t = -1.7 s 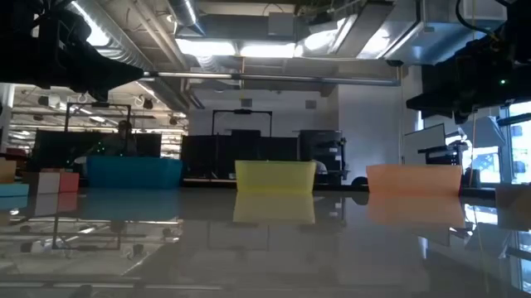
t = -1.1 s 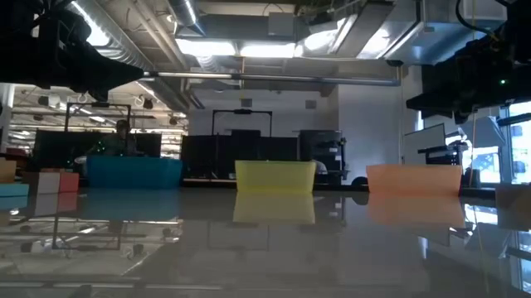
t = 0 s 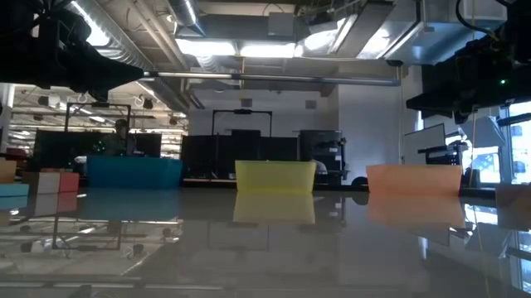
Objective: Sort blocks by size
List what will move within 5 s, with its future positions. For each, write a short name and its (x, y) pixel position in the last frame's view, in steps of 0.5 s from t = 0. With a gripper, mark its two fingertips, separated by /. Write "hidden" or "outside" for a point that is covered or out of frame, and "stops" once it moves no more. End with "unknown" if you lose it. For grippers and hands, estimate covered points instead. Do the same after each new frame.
robot's left gripper: (142, 76)/(142, 75) (142, 76)/(142, 75) (141, 50)/(141, 50) (142, 35)/(142, 35) (166, 54)/(166, 54) (120, 115)/(120, 115) (106, 140)/(114, 140) (82, 157)/(98, 161) (63, 168)/(78, 176) (36, 188)/(51, 196) (65, 187)/(79, 190)
robot's right gripper: (407, 108)/(407, 109) (407, 108)/(407, 109) (407, 107)/(407, 108) (407, 107)/(407, 108) (406, 100)/(406, 101) stops

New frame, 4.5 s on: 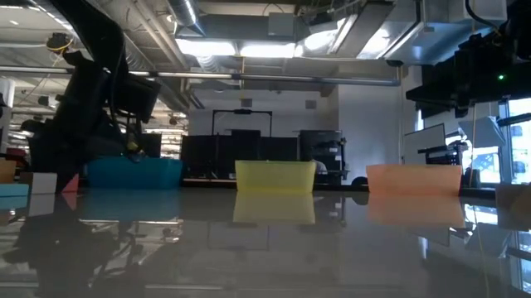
red block: (68, 182) (67, 182) (67, 182) (94, 162) (141, 132) (154, 127) hidden hidden hidden hidden hidden
robot's left gripper: (36, 188)/(51, 196) (65, 187)/(79, 190) (66, 186)/(76, 189) (95, 169)/(102, 171) (151, 121)/(158, 122) (151, 136)/(159, 139) (144, 141)/(157, 145) (143, 131)/(154, 131) (101, 128)/(113, 130) (49, 149)/(63, 155) (34, 180)/(48, 186)

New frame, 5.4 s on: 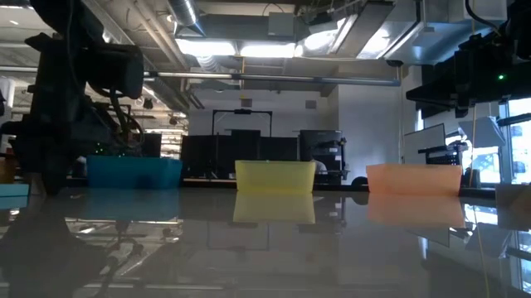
pale gray block: (39, 183) (41, 184) (91, 155) (113, 146) (135, 136) (152, 129) hidden hidden hidden hidden hidden
robot's left gripper: (34, 191)/(48, 196) (37, 193)/(45, 195) (96, 163)/(101, 162) (148, 136)/(155, 136) (156, 132)/(163, 133) (149, 131)/(157, 133) (146, 134)/(159, 135) (171, 115)/(183, 113) (194, 92)/(203, 85) (194, 86)/(202, 79) (194, 86)/(202, 79)
robot's right gripper: (406, 96)/(406, 97) (406, 101)/(407, 102) (406, 101)/(407, 102) (406, 101)/(407, 102) (407, 102)/(407, 103) (407, 99)/(407, 100) (406, 97)/(407, 98) (405, 80)/(406, 89) (399, 65)/(399, 79) (410, 90)/(412, 105) (444, 130)/(445, 140)

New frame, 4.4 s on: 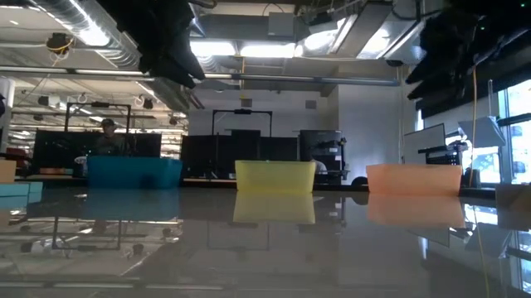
tan block: (511, 195) (511, 195) (511, 195) (511, 195) (511, 195) (445, 164) (375, 120) (332, 84) (288, 47) (270, 32) (263, 34)
robot's left gripper: (194, 86)/(202, 79) (194, 86)/(202, 79) (194, 86)/(202, 79) (194, 86)/(202, 79) (195, 88)/(203, 81) (204, 87)/(211, 81) (224, 56)/(228, 49) (237, 34)/(239, 34) (266, 25)/(265, 34) (273, 25)/(273, 34) (271, 25)/(272, 29)
robot's right gripper: (407, 85)/(409, 99) (429, 115)/(430, 128) (480, 168)/(480, 169) (509, 192)/(507, 188) (516, 195)/(512, 192) (458, 162)/(454, 163) (328, 95)/(326, 101) (284, 39)/(282, 50) (268, 25)/(265, 40) (267, 20)/(264, 34) (276, 7)/(269, 33)

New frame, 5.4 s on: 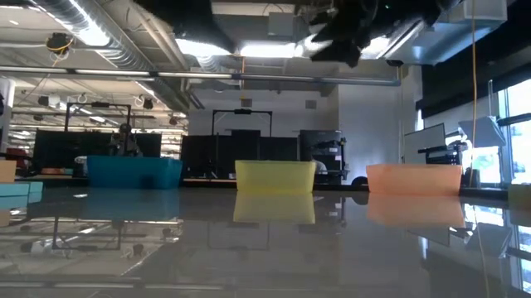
tan block: (233, 46) (200, 83) (167, 121) hidden hidden hidden hidden hidden hidden hidden hidden
robot's left gripper: (228, 48)/(231, 49) (179, 102)/(185, 105) (156, 129)/(163, 131) (154, 140)/(161, 143) (150, 143)/(163, 146) (173, 120)/(185, 119) (199, 104)/(208, 99) (200, 98)/(208, 93) stops
robot's right gripper: (312, 46)/(313, 61) (314, 90)/(318, 98) (308, 112)/(312, 117) (309, 112)/(313, 118) (309, 112)/(313, 118) (370, 113)/(369, 117) (448, 114)/(439, 121) (469, 121)/(468, 118) (473, 139)/(480, 133) (499, 156)/(493, 149) outside/(523, 177)

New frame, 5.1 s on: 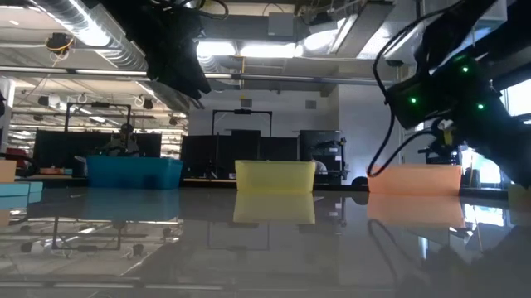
olive green block: (524, 197) (527, 197) (507, 190) (405, 155) (293, 106) (263, 69) (247, 41) (247, 32) (244, 32) (236, 40) (236, 43)
robot's left gripper: (200, 98)/(208, 93) (205, 94)/(213, 88) (205, 94)/(212, 89) (205, 94)/(212, 89) (201, 78)/(209, 71) (217, 62)/(224, 49) (230, 55)/(234, 32) (236, 49)/(239, 24) (238, 43)/(240, 17) (241, 56)/(244, 31) (242, 51)/(243, 37)
robot's right gripper: outside/(525, 182) outside/(525, 187) outside/(525, 193) (394, 158)/(392, 156) (284, 108)/(286, 108) (256, 71)/(257, 71) (243, 43)/(243, 40) (241, 36)/(241, 33) (240, 39)/(240, 36) (232, 46)/(233, 42) (231, 45)/(233, 42)

